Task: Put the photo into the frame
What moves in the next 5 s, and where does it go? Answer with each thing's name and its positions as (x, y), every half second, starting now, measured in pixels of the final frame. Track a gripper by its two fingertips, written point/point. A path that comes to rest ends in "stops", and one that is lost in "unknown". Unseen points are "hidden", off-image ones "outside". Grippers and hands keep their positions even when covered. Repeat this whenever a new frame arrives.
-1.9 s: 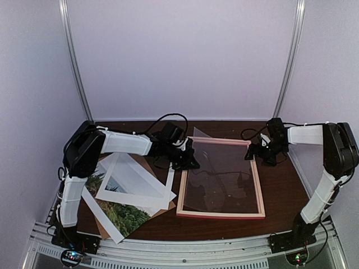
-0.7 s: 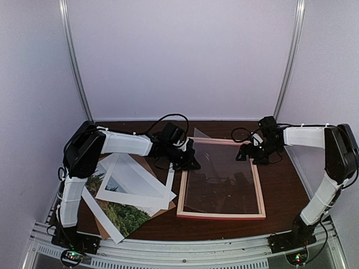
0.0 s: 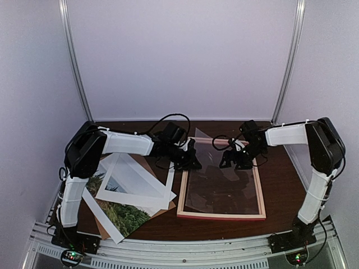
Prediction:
robot's left gripper: (201, 168)/(202, 168) (199, 170)/(205, 168) (192, 174)/(202, 171) (188, 170)/(198, 168) (183, 167)/(194, 166) (181, 162)/(191, 163) (181, 165)/(188, 166) (183, 159)/(190, 161) (184, 154)/(190, 156) (182, 148)/(190, 151) (177, 148)/(187, 150)
robot's right gripper: (220, 167)/(236, 169) (220, 166)/(235, 169) (220, 167)/(235, 169) (220, 166)/(235, 169) (220, 166)/(235, 169) (220, 166)/(236, 168) (222, 164)/(238, 166) (224, 162)/(241, 164) (226, 163)/(243, 165) (228, 163)/(244, 165) (230, 165)/(247, 167)

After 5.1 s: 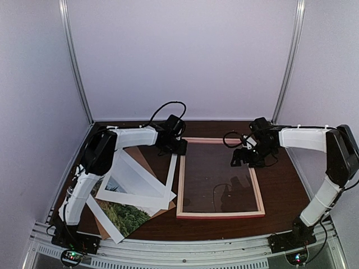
robot's left gripper: (174, 150)/(185, 151) (175, 151)/(186, 151) (171, 152)/(182, 152) (172, 159)/(182, 160) (175, 173)/(186, 175) (175, 178)/(184, 181) (173, 178)/(183, 182) (172, 169)/(183, 173) (173, 152)/(183, 154) (178, 151)/(185, 153) (179, 148)/(184, 149)
robot's right gripper: (232, 164)/(249, 166) (243, 161)/(257, 161) (246, 171)/(256, 170) (248, 174)/(255, 174) (250, 175)/(255, 175) (249, 176)/(255, 175) (249, 176)/(255, 176) (250, 176)/(255, 176) (250, 176)/(256, 176) (251, 178)/(257, 178) (252, 178)/(257, 178)

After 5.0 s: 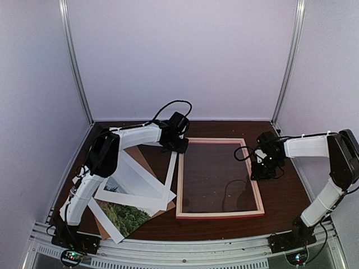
clear plastic sheet: (216, 174) (216, 174) (216, 174) (217, 174) (220, 173) (220, 173) (221, 173) (221, 173) (222, 173) (225, 172) (226, 172)
wooden picture frame: (216, 174) (216, 174) (216, 174) (217, 174) (220, 173) (220, 173) (221, 173) (221, 173) (222, 173) (225, 172) (226, 172)
robot's left gripper: (179, 148)/(183, 150) (179, 149)/(184, 150) (179, 150)/(185, 151) (177, 148)/(187, 150) (157, 133)/(171, 134) (121, 145)/(135, 145) (107, 154)/(120, 153) (105, 159)/(119, 157) (103, 155)/(118, 153) (106, 159)/(119, 156) (114, 151)/(125, 149)
robot's right gripper: (252, 178)/(257, 178) (252, 178)/(257, 178) (251, 178)/(257, 178) (252, 178)/(258, 178) (256, 176)/(262, 177) (254, 166)/(266, 167) (215, 161)/(229, 160) (167, 174)/(181, 171) (164, 182)/(179, 179) (174, 178)/(190, 174) (171, 178)/(186, 174)

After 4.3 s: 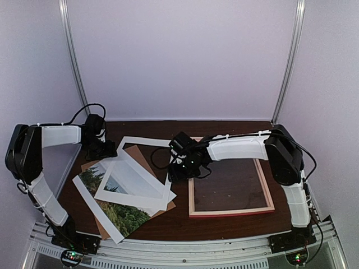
white mat border: (141, 169) (142, 169) (142, 170) (142, 170) (142, 169) (142, 166) (140, 166) (141, 166) (142, 157) (144, 144) (146, 136)
robot's left gripper: (103, 158)/(117, 155) (112, 153)/(124, 152) (117, 147)/(128, 146) (119, 147)/(127, 144) (122, 144)/(126, 141) (123, 144)/(126, 141) (123, 140)/(125, 138) (124, 140)/(124, 140) (120, 125)/(120, 125) (125, 107)/(125, 107) (126, 93)/(126, 93)
robot's right gripper: (171, 179)/(187, 175) (172, 178)/(188, 175) (168, 177)/(182, 174) (162, 174)/(176, 172) (161, 174)/(175, 172) (161, 173)/(175, 171) (161, 173)/(175, 171) (161, 173)/(175, 171) (170, 170)/(186, 168) (232, 156)/(249, 155) (260, 168)/(275, 170)

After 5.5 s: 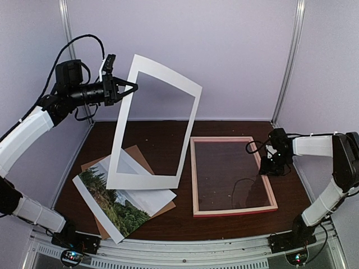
clear plastic sheet: (228, 171) (224, 171) (221, 171) stops
wooden picture frame: (228, 171) (224, 171) (221, 171) stops
white mat border: (155, 129) (180, 129) (212, 138) (214, 155) (212, 167) (213, 169) (216, 168) (221, 168) stops
robot's left gripper: (137, 87)/(137, 87) (161, 85)/(161, 85) (200, 95)/(200, 95) (203, 117)/(203, 117) (189, 140)/(189, 140) (190, 146)/(190, 146) (192, 145)/(192, 145) (196, 145)/(196, 145) (196, 147)/(198, 146) (194, 151)/(198, 149) (192, 154)/(198, 150)
robot's right gripper: (260, 173)/(267, 174) (257, 177)/(262, 178) (257, 172)/(266, 174) (268, 166)/(279, 169) (267, 167)/(278, 170) (265, 168)/(275, 171) (264, 168)/(274, 171) (263, 168)/(274, 172) stops

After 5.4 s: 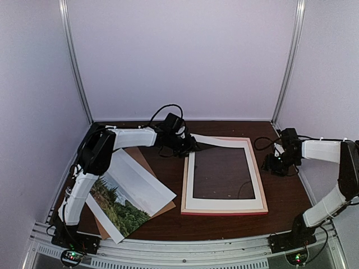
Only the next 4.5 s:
robot's left gripper: (193, 154)/(201, 150) (191, 156)/(201, 151) (190, 155)/(201, 152) (187, 153)/(199, 151) (176, 147)/(189, 147) (155, 137)/(174, 139) (135, 142)/(155, 144) (124, 146)/(144, 148) (105, 148)/(124, 147) (93, 163)/(111, 159)
robot's right gripper: (260, 169)/(271, 172) (260, 169)/(271, 173) (260, 169)/(271, 173) (260, 169)/(271, 173) (258, 166)/(269, 169) (238, 151)/(252, 153) (203, 141)/(217, 142) (194, 142)/(207, 144) (194, 139)/(208, 141) (177, 145)/(191, 143)

